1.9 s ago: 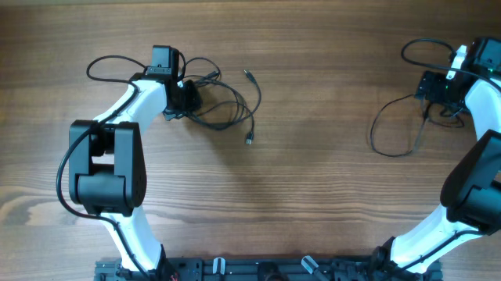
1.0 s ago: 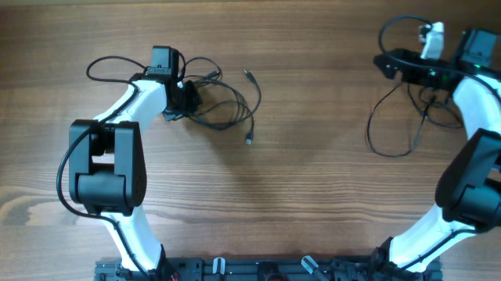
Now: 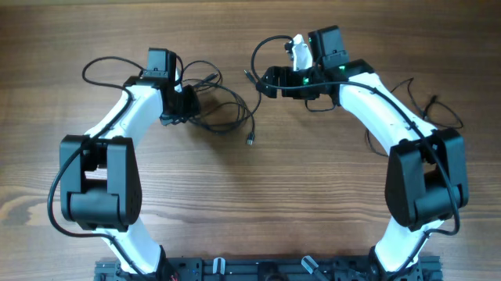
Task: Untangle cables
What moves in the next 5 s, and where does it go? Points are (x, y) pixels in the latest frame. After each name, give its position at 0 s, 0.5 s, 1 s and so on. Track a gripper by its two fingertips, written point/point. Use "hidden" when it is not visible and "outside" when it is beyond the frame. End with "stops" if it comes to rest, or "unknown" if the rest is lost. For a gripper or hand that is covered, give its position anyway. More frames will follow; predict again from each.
thin black USB cable: (219, 99) (219, 99) (219, 101) (219, 104) (219, 107) stops
robot's left gripper: (190, 113)/(196, 110) (192, 111)/(193, 111) (189, 105)/(189, 105) (202, 102)/(202, 102) (205, 101)/(205, 101) (206, 103)/(206, 103) (195, 107)/(196, 107) (192, 110)/(192, 110) (187, 111)/(187, 111) stops
robot's right gripper: (257, 87)/(284, 89) (258, 86)/(285, 88) (260, 90)/(274, 92) (228, 109)/(254, 113) (220, 121)/(246, 121) (225, 128)/(247, 131) (222, 133)/(247, 130) (207, 124)/(223, 114) (213, 121)/(234, 105) (206, 132)/(225, 114) (208, 123)/(229, 105)

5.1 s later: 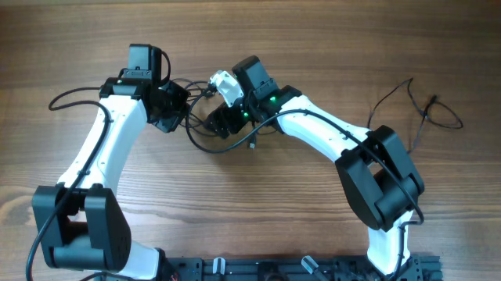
thin black USB cable: (219, 109) (219, 109) (220, 109) (222, 106) (224, 105) (225, 105) (225, 106) (225, 107) (226, 106) (228, 103) (238, 108)
robot's left gripper: (187, 111)/(187, 111) (195, 111)/(195, 111) (180, 125)/(199, 97) (186, 118)/(201, 100) (197, 117)/(216, 102) (197, 111)/(218, 95) (203, 104)/(214, 97) (205, 103)/(212, 98) (202, 104)/(211, 99) (168, 109)/(168, 109) (154, 111)/(154, 111)
robot's right gripper: (205, 126)/(222, 109) (200, 128)/(207, 120) (210, 108)/(210, 108) (218, 97)/(218, 97) (220, 98)/(220, 98) (227, 98)/(228, 98) (226, 99)/(227, 99) (227, 100)/(227, 100) (226, 100)/(227, 100) (239, 94)/(239, 94) (307, 1)/(307, 1)

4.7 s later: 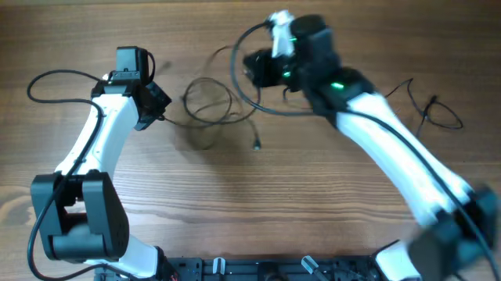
thin black USB cable: (229, 101) (245, 113) (261, 125) (263, 135) (264, 141) (263, 143) (260, 147) (256, 150) (255, 150) (247, 142) (238, 133)
robot's right gripper: (246, 59)/(246, 59) (316, 6)/(317, 6) (278, 62)/(278, 62) (253, 100)/(257, 99) (241, 106)/(269, 104) (243, 129)/(275, 129) (219, 145)/(242, 140) (220, 148)/(233, 145) (230, 148)/(230, 148) (223, 113)/(223, 112) (249, 94)/(249, 94)

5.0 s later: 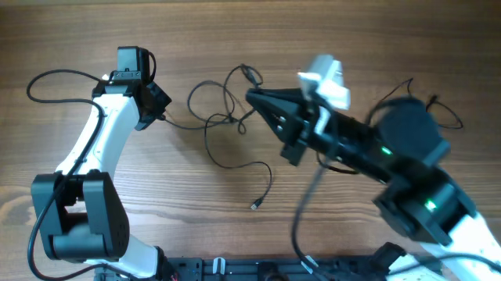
thin black USB cable: (238, 133) (245, 134) (252, 141) (254, 145) (251, 146) (250, 146) (250, 146) (250, 145) (250, 144) (250, 146) (234, 145)
robot's right gripper: (249, 94)/(249, 94) (234, 89)/(235, 89) (251, 88)/(275, 79) (232, 140)/(259, 130) (207, 154)/(229, 128) (227, 140)/(251, 113) (228, 134)/(254, 110) (196, 149)/(211, 125) (225, 163)/(238, 146) (235, 165)/(240, 159) (209, 159)/(209, 159)

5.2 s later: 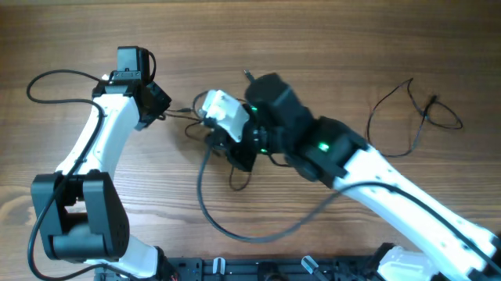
thick black cable: (214, 107) (220, 107) (219, 106) (219, 111) (211, 110) (208, 114) (205, 116) (204, 117) (203, 122) stops
thin black USB cable: (223, 143) (235, 129) (233, 100) (270, 74) (282, 90) (271, 111) (261, 130) (253, 135) (246, 137) stops
robot's left gripper: (149, 115)/(160, 105) (167, 113)/(178, 103) (175, 109)/(175, 108) (174, 110)/(174, 110) (140, 123)/(140, 123) (114, 142)/(115, 140) (121, 138)/(122, 134) (122, 138)/(124, 131) (120, 147)/(129, 120) (121, 146)/(132, 114) (123, 145)/(134, 113)
robot's right gripper: (206, 140)/(206, 139) (206, 105)/(207, 105) (247, 72)/(247, 71) (335, 14)/(336, 14) (355, 36)/(356, 36) (357, 84)/(357, 84) (279, 110)/(287, 110) (234, 120)/(266, 114) (221, 129)/(249, 117) (222, 148)/(243, 119) (216, 145)/(238, 118)

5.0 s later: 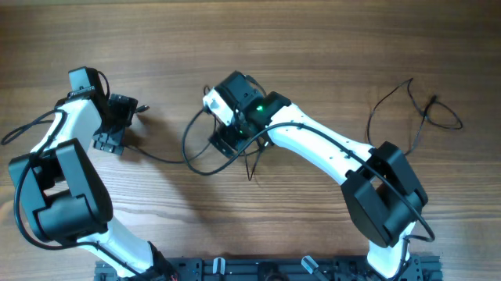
thick black cable: (202, 125) (202, 125) (202, 123) (202, 71) (265, 41) (323, 45) (334, 52) (298, 23) (333, 20) (361, 22) (378, 44)
thin black USB cable: (243, 136) (243, 135) (241, 136) (239, 135) (254, 132) (271, 127) (281, 123) (284, 122) (294, 122) stops
robot's left gripper: (123, 145)/(134, 113) (124, 145)/(135, 112) (124, 140)/(136, 108) (148, 114)/(162, 86) (146, 116)/(160, 88) (146, 116)/(160, 89) (146, 117)/(161, 89) (146, 117)/(161, 89) (146, 117)/(160, 89) (147, 116)/(163, 89) (150, 115)/(165, 88)
robot's right gripper: (216, 145)/(238, 118) (226, 134)/(248, 107) (197, 112)/(220, 102) (182, 49)/(182, 49) outside outside outside outside outside outside outside

